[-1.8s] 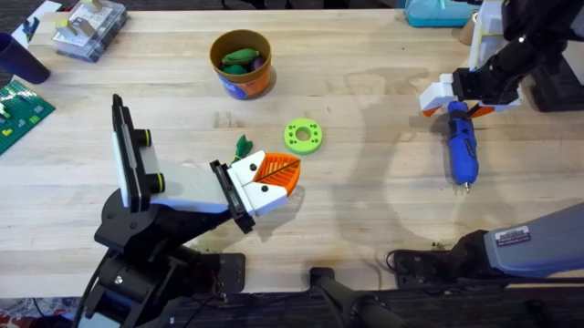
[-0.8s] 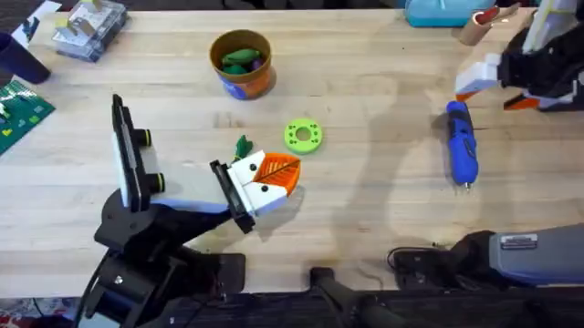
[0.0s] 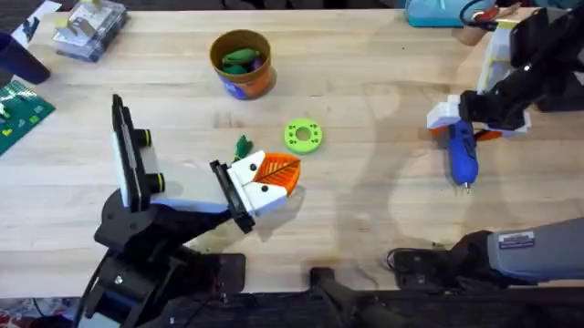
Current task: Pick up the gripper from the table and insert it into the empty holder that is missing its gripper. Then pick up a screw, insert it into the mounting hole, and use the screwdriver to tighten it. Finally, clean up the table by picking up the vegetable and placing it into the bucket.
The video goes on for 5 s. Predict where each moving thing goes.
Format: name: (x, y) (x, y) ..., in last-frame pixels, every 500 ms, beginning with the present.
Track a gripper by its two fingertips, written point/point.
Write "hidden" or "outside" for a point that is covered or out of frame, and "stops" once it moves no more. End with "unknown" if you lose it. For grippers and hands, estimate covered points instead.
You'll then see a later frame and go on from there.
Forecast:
blue electric screwdriver: (463, 144) (463, 144) (462, 144) (457, 144) (493, 103) (508, 66) (442, 37) (365, 27) (320, 45) (292, 59) (261, 72)
robot's right gripper: (434, 132)/(475, 137) (432, 130)/(471, 135) (437, 132)/(464, 136) (452, 136)/(452, 136) (490, 88)/(490, 88) (524, 38)/(524, 38) outside outside (310, 10)/(310, 10) (278, 19)/(278, 19) (242, 39)/(242, 39)

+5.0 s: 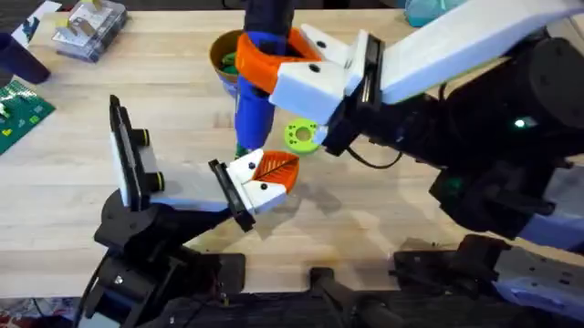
blue electric screwdriver: (261, 72) (256, 72) (257, 73) (259, 73) (261, 73) (261, 73) (268, 54) (280, 44) (324, 60) (372, 79) hidden
robot's right gripper: (242, 39)/(242, 39) (236, 51)/(236, 51) (237, 59)/(237, 59) (240, 57)/(240, 57) (242, 59)/(242, 59) (242, 59)/(242, 59) (242, 59)/(242, 59) outside (309, 23)/(309, 23) (381, 84)/(381, 84) (369, 120)/(369, 120)

